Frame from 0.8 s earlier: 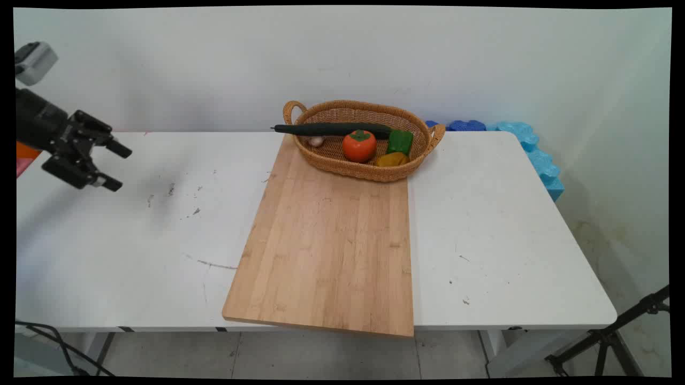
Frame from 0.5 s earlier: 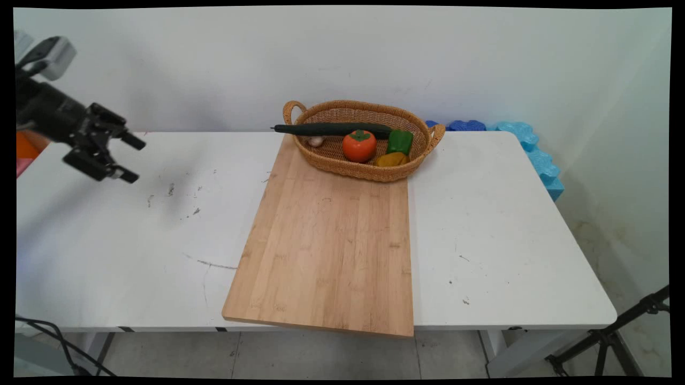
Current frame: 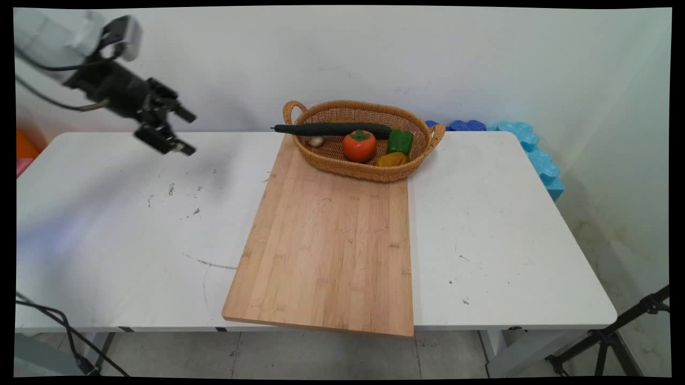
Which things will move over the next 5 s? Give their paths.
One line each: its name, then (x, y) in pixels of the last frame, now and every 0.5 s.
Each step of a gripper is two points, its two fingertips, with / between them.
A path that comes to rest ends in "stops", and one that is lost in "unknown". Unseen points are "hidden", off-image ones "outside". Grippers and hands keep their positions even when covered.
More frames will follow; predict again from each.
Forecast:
long dark green cucumber: (333, 129) (333, 129) (333, 129) (333, 129) (333, 129) (333, 128) (334, 127) (333, 122) (332, 116) (325, 106) (310, 112)
black robot gripper: (194, 119)/(193, 152) (244, 98)/(248, 130) (276, 91)/(282, 122) (301, 94)/(306, 124) (316, 102)/(318, 129) (321, 111)/(322, 132) (326, 120)/(325, 135) (325, 115)/(324, 129) (324, 111)/(323, 124) (318, 102)/(316, 115) (304, 108)/(301, 122)

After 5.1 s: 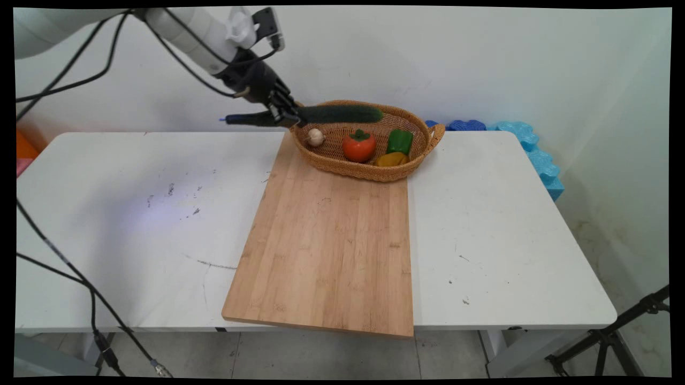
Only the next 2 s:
long dark green cucumber: (305, 114) (293, 155) (281, 195) (277, 233) (299, 256)
black robot gripper: (300, 110)/(296, 125) (288, 149)/(285, 166) (276, 188)/(273, 206) (271, 224)/(268, 244) (292, 247)/(288, 266)

